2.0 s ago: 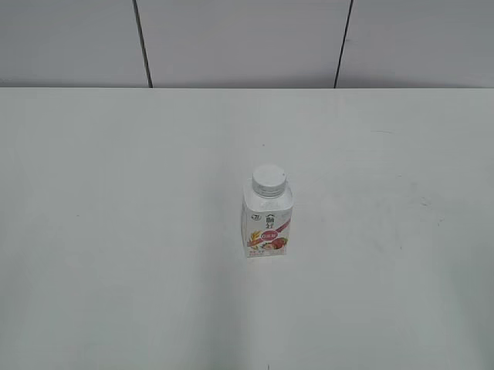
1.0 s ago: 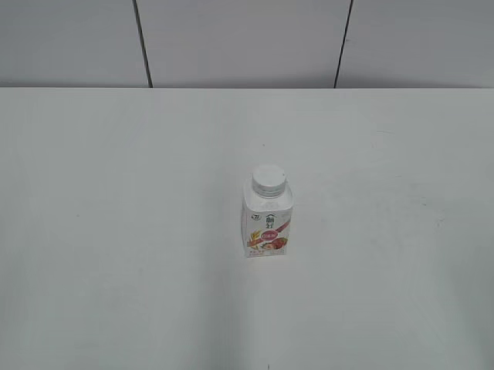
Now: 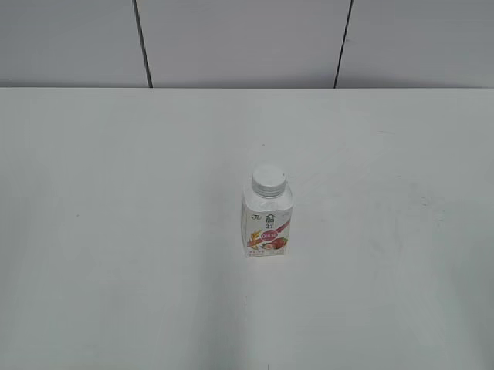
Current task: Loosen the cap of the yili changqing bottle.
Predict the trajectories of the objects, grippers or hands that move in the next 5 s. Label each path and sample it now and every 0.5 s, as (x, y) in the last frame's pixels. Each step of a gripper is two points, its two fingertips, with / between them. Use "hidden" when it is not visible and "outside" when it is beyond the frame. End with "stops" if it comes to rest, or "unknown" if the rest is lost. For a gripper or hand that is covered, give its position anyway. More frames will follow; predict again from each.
robot's left gripper: outside outside outside (26, 105)/(57, 111) (105, 136)/(128, 148) (178, 186)/(186, 213) (223, 188)/(228, 220) (253, 191)/(259, 224) (259, 191)/(264, 219) stops

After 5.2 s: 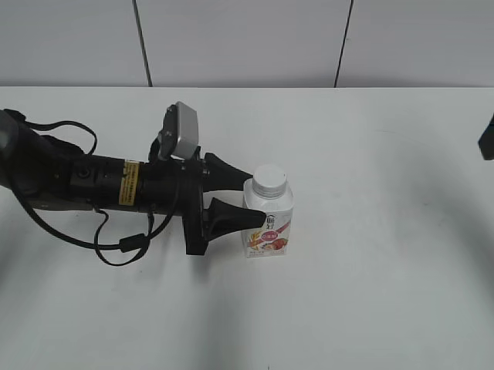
white bottle cap: (269, 178) (269, 178) (269, 178) (270, 178) (270, 178) (270, 178) (270, 178) (267, 153) (303, 141) (362, 144) (411, 158)
robot's right gripper: (491, 152)/outside (429, 137)/(475, 138) (327, 126)/(363, 119) (259, 161)/(295, 152) (250, 186)/(286, 178) (254, 180)/(281, 174) (266, 186)/(271, 166) (267, 164)/(260, 141) (283, 122)/(302, 105) (304, 108)/(331, 101) (400, 163)/(427, 160)

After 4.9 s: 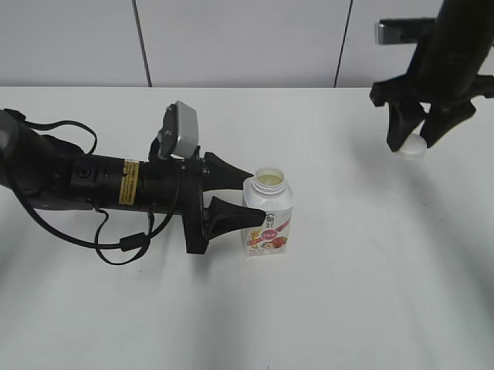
white bottle cap: (411, 146) (404, 192) (387, 203) stops
robot's left gripper: (259, 191)/(264, 216) (260, 191)/(264, 217) (260, 192)/(264, 218) (254, 186)/(257, 227) (193, 134)/(199, 170) (42, 70)/(79, 95) outside/(36, 156) outside outside outside outside
robot's right gripper: (393, 147)/(421, 143) (382, 196)/(407, 193) (369, 202)/(406, 199) (363, 184)/(403, 180) (378, 115)/(419, 109) (397, 75)/(440, 61) (432, 46)/(478, 33) (482, 53)/outside outside outside outside

